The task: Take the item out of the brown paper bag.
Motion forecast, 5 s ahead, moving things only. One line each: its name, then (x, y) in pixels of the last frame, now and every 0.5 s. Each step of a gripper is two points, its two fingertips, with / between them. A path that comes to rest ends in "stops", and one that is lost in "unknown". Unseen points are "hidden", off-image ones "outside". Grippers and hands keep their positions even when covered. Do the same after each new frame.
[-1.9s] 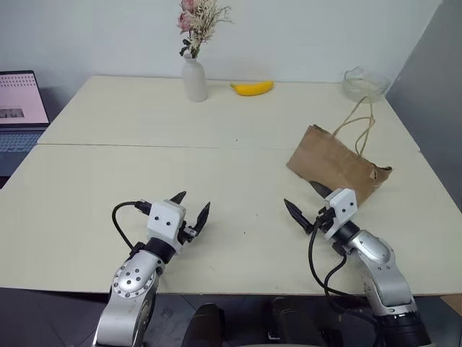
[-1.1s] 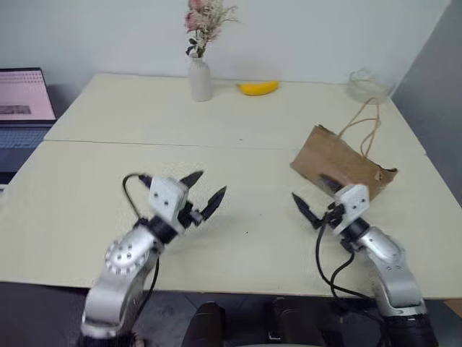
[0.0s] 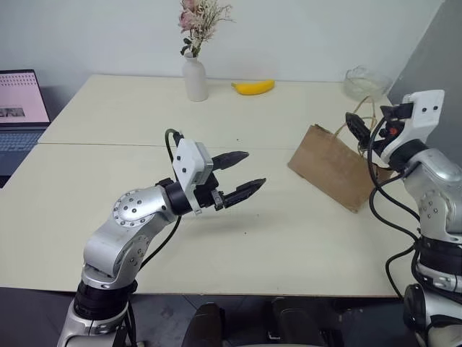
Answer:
brown paper bag: (339, 163) (337, 165) (329, 153) (273, 138) (249, 150) (243, 160) (240, 159) (244, 160) (238, 150) (227, 152) (218, 146)
left gripper: (250, 153)/(266, 179) (249, 159)/(266, 185) (236, 172)/(255, 195) (219, 176)/(242, 196) (219, 183)/(241, 202) (222, 186)/(243, 207) (223, 185)/(241, 209) (217, 187)/(235, 210) (190, 181)/(211, 198) (179, 179)/(201, 195) (179, 178)/(202, 194)
right gripper: (380, 106)/(346, 113) (366, 102)/(354, 107) (334, 69)/(327, 76) (263, 53)/(259, 61) (241, 70)/(236, 90) (250, 85)/(242, 116) (276, 123)/(264, 145) (247, 126)/(237, 141) (227, 108)/(223, 115) (219, 102)/(216, 106) (216, 90)/(214, 94)

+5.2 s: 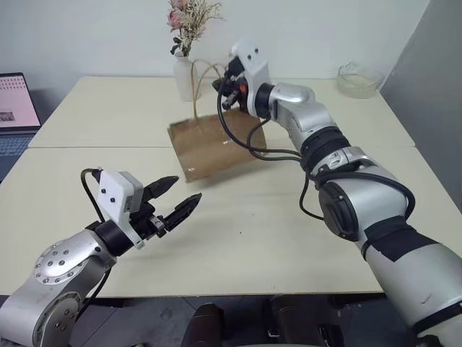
brown paper bag: (217, 140) (235, 140) (235, 139) (236, 138) (238, 137) (240, 137) (242, 137) (242, 137) (244, 136) (248, 139) (249, 140)
left gripper: (179, 177)/(202, 193) (183, 178)/(206, 194) (187, 177)/(209, 194) (190, 178)/(212, 195) (192, 178)/(214, 196) (196, 178)/(217, 195) (199, 170)/(220, 187) (202, 148)/(219, 166) (204, 121)/(211, 130) (208, 110)/(210, 112) (216, 141)/(218, 144)
right gripper: (214, 81)/(212, 85) (229, 100)/(227, 104) (231, 98)/(229, 102) (233, 97)/(231, 100) (236, 100)/(233, 104) (241, 107)/(238, 112) (255, 117)/(248, 126) (283, 138)/(267, 153) (288, 151)/(268, 169) (285, 162)/(264, 181) (289, 173)/(271, 193)

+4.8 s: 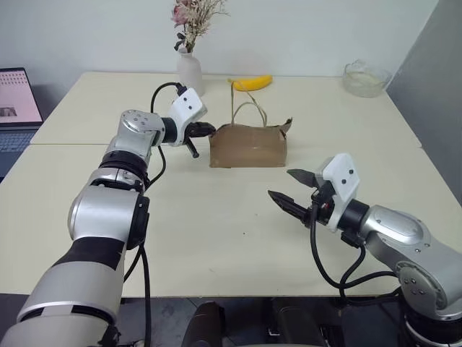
brown paper bag: (249, 142) (250, 135) (248, 139) (248, 143) (252, 157) (254, 173) (256, 179) (258, 179) (257, 176) (258, 172) (262, 166)
left gripper: (214, 127)/(216, 130) (220, 162)/(222, 165) (208, 113)/(210, 116) (218, 110)/(220, 112) (233, 143)/(235, 146) (231, 167)/(231, 179) (237, 188)/(235, 209) (259, 208)/(252, 230) (266, 199)/(264, 206) (268, 188)/(268, 190) (267, 141)/(267, 144)
right gripper: (287, 171)/(268, 190) (292, 176)/(275, 197) (293, 167)/(277, 189) (291, 170)/(274, 192) (295, 182)/(280, 205) (303, 197)/(292, 224) (298, 217)/(290, 247) (290, 229)/(284, 259) (276, 226)/(269, 256) (263, 225)/(258, 238) (262, 228)/(259, 232)

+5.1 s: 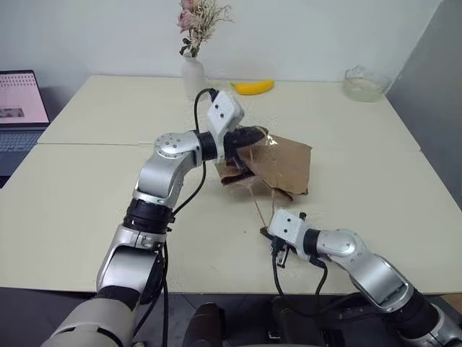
brown paper bag: (263, 165) (260, 166) (243, 168) (244, 173) (239, 171) (238, 171) (236, 169) (234, 162) (232, 158) (227, 155) (222, 153)
yellow-orange mango: hidden (257, 168) (246, 168) (248, 172) (245, 171) hidden hidden (260, 145) (289, 142) (301, 156) (314, 170)
left gripper: (267, 130)/(267, 133) (261, 108)/(261, 111) (256, 93)/(257, 96) (258, 118)/(259, 121) (250, 114)/(251, 117) (243, 106)/(244, 109) (235, 101)/(236, 104) (223, 100)/(224, 102) (213, 99)/(217, 104) (201, 99)/(212, 111) (190, 100)/(206, 119)
right gripper: (262, 228)/(260, 231) (266, 226)/(265, 230) (269, 228)/(266, 231) (277, 214)/(271, 241) (258, 160)/(246, 195) (245, 162)/(237, 188) (240, 158)/(234, 181) (251, 136)/(247, 170) (284, 121)/(278, 158) (289, 129)/(278, 164) (294, 138)/(277, 171)

